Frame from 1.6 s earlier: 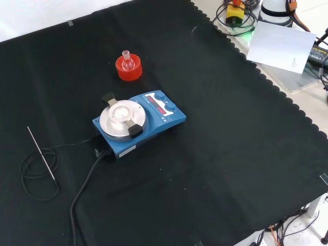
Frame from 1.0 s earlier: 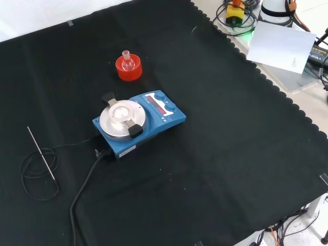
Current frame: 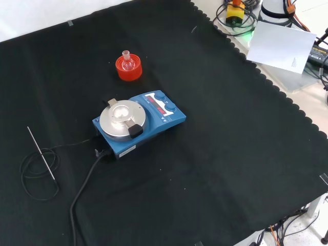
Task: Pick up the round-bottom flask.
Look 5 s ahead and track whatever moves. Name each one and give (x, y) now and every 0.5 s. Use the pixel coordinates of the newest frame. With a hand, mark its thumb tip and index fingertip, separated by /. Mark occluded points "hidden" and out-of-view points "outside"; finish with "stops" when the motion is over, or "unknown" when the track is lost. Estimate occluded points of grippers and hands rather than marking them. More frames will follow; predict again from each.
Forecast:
five-fingered robot hand: outside outside (137, 15)/(115, 11) (139, 34)/(117, 29) (139, 40)/(116, 35) (139, 47)/(115, 41) (139, 54)/(116, 48) (139, 55)/(115, 49) (137, 57)/(114, 51) (136, 57)/(115, 52) (134, 58)/(117, 52)

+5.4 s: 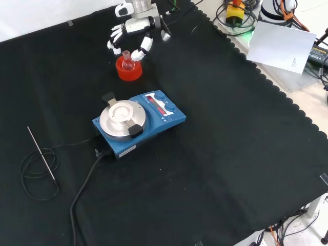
five-fingered robot hand: (133, 58)/(118, 53) (132, 57)/(118, 53) (130, 56)/(119, 54) (133, 58)/(118, 53) (136, 59)/(116, 53) (137, 63)/(115, 58) (138, 67)/(116, 62) (137, 70)/(117, 66) (137, 70)/(120, 67) (136, 71)/(121, 68) (135, 66)/(122, 63)

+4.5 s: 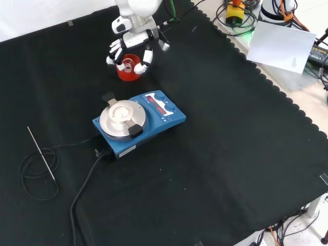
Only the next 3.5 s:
glass round-bottom flask: (129, 65) (128, 64) (128, 62) (129, 57) (130, 48) (131, 44) stops
five-fingered robot hand: (136, 71)/(121, 68) (135, 66)/(122, 63) (134, 62)/(123, 58) (134, 55)/(123, 51) (136, 47)/(125, 42) (138, 42)/(126, 38) stops

